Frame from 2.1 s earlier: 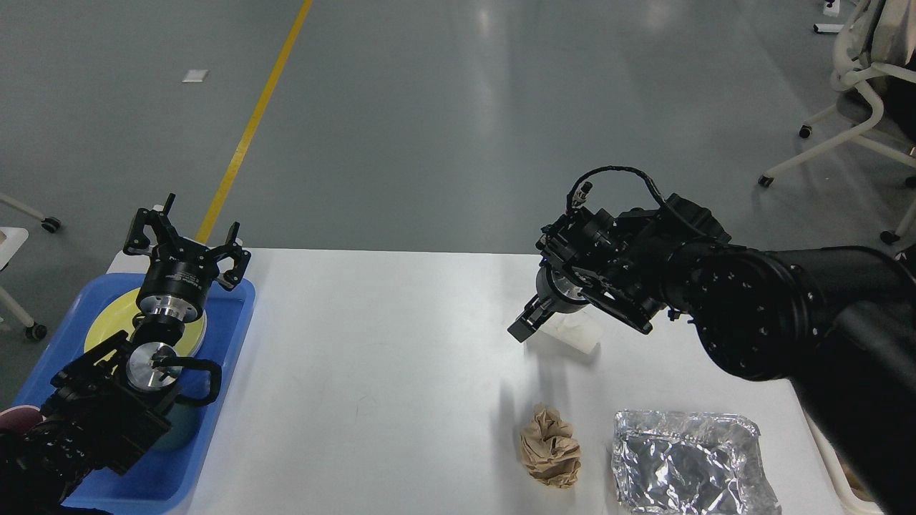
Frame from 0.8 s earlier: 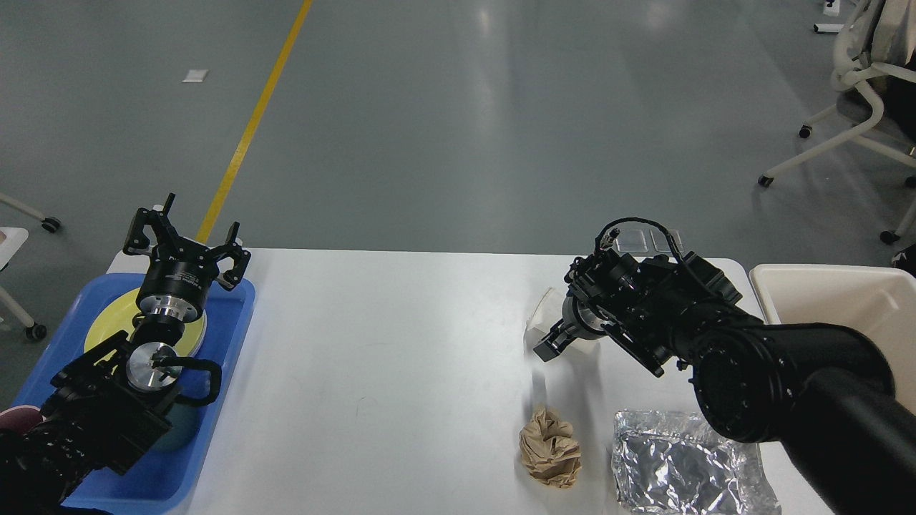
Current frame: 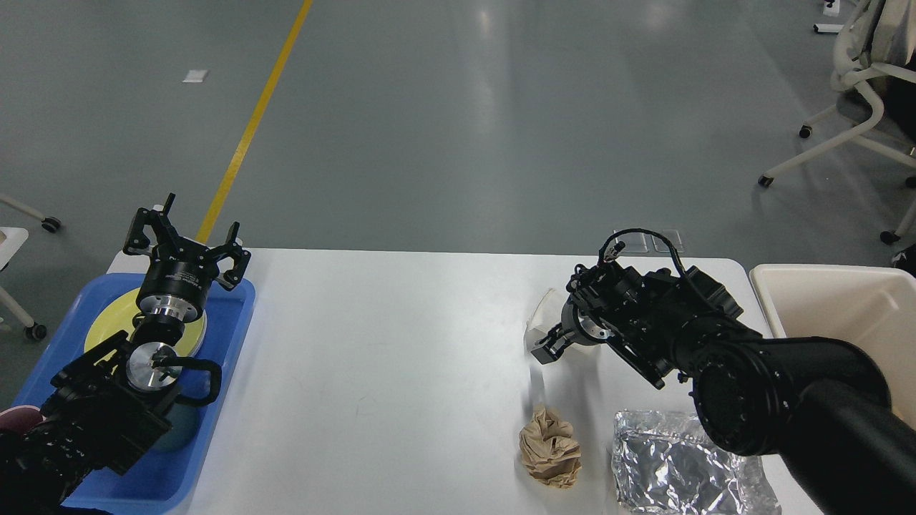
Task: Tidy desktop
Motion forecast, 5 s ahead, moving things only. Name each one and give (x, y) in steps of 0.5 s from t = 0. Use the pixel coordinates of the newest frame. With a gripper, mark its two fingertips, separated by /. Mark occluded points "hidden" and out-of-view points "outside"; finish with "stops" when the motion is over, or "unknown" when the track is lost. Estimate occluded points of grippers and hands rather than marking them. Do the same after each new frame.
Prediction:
white paper cup: (564, 325) (554, 322) (563, 308) (574, 292) (662, 172) (847, 156) hidden hidden (842, 386) hidden hidden
robot's right gripper: (542, 343)/(573, 312) (549, 339)/(563, 325) (562, 336)/(562, 336) (563, 292)/(563, 292) (635, 162)/(635, 162) (853, 147)/(853, 147) outside outside outside outside (909, 243)/outside

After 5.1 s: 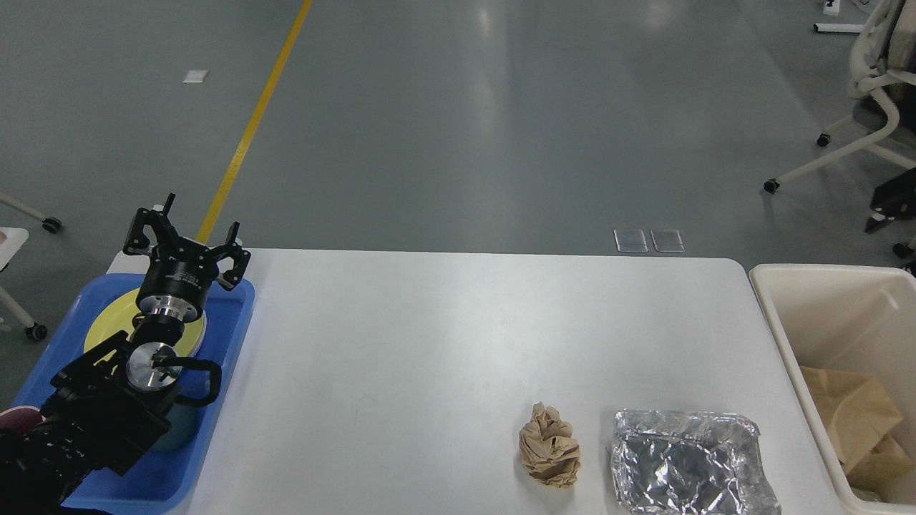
aluminium foil tray: (691, 463) (691, 463) (691, 463) (691, 463) (691, 463) (691, 463) (691, 463) (691, 463) (693, 463) (693, 463) (719, 435)
robot's right gripper: (880, 232)/outside (709, 212)/(779, 216) (612, 258)/(667, 280) (624, 275)/(668, 311) (611, 296)/(655, 335) (681, 316)/(723, 357) (728, 392)/(787, 426) (697, 428)/(754, 463) (721, 441)/(780, 478) (724, 458)/(779, 495) (784, 465)/(784, 465)

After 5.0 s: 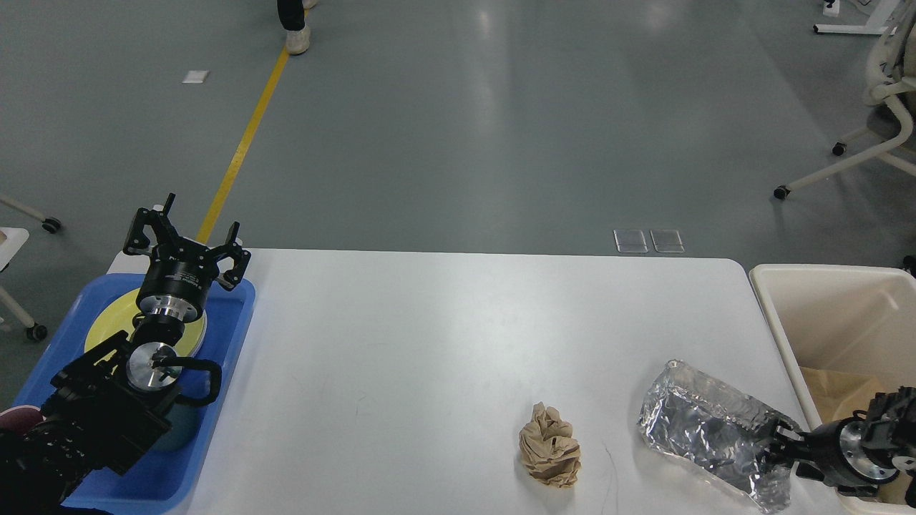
aluminium foil tray: (719, 435) (727, 443) (724, 351) (758, 223) (849, 160) (878, 210) (878, 289) (838, 364) (826, 375) stops
robot's right gripper: (784, 465)/(784, 465) (789, 464)/(789, 464) (788, 413)/(788, 413) (830, 229)/(830, 229) outside outside outside outside outside (845, 179)/(906, 212) (645, 185)/(711, 195)

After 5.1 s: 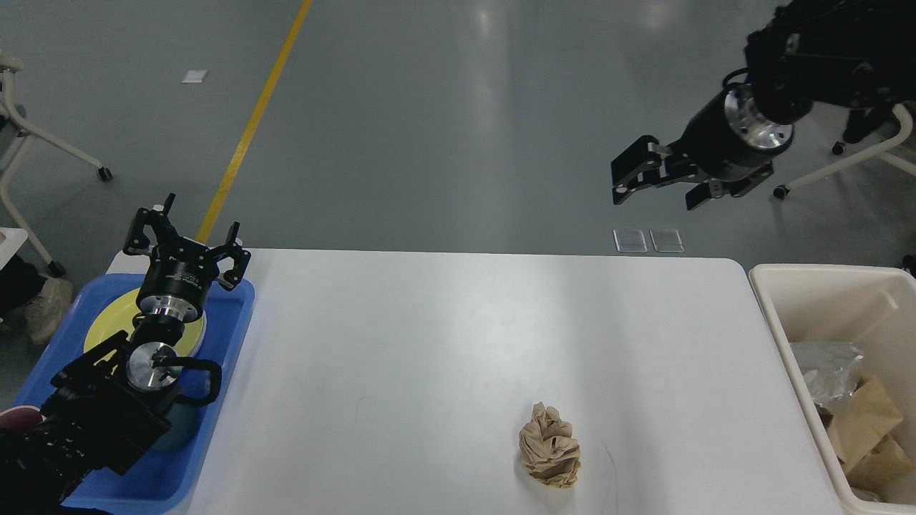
crumpled brown paper ball: (550, 448) (550, 448) (550, 448) (550, 449) (547, 453) (545, 460) (547, 458) (547, 401) (625, 282) (790, 183) hidden
robot's right gripper: (601, 205)/(668, 207) (511, 319)/(568, 293) (525, 385)/(575, 359) (533, 410)/(583, 384) (540, 431)/(589, 405) (526, 443)/(567, 425) (542, 441)/(542, 441) (540, 383)/(540, 383) (613, 266)/(613, 266) (793, 137)/(793, 137) outside

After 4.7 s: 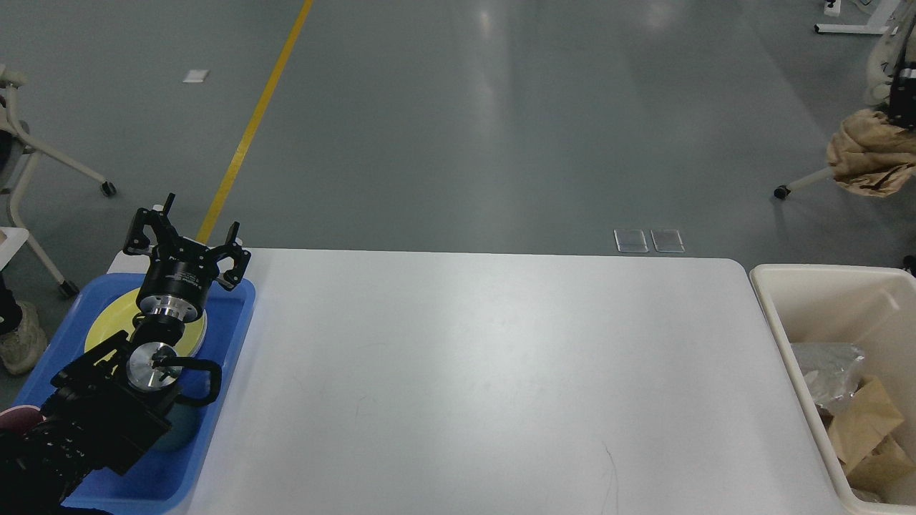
aluminium foil tray: (826, 375) (826, 375) (826, 375) (826, 375) (816, 357) (812, 348) stops
crumpled brown paper ball: (872, 152) hidden hidden (910, 362) (892, 460) (887, 485) stops
robot's right gripper: (868, 130)/(868, 130) outside outside outside outside outside (743, 105)/(798, 141) outside/(651, 7) outside/(657, 27) (712, 31)/(678, 94) (711, 99)/(675, 154)

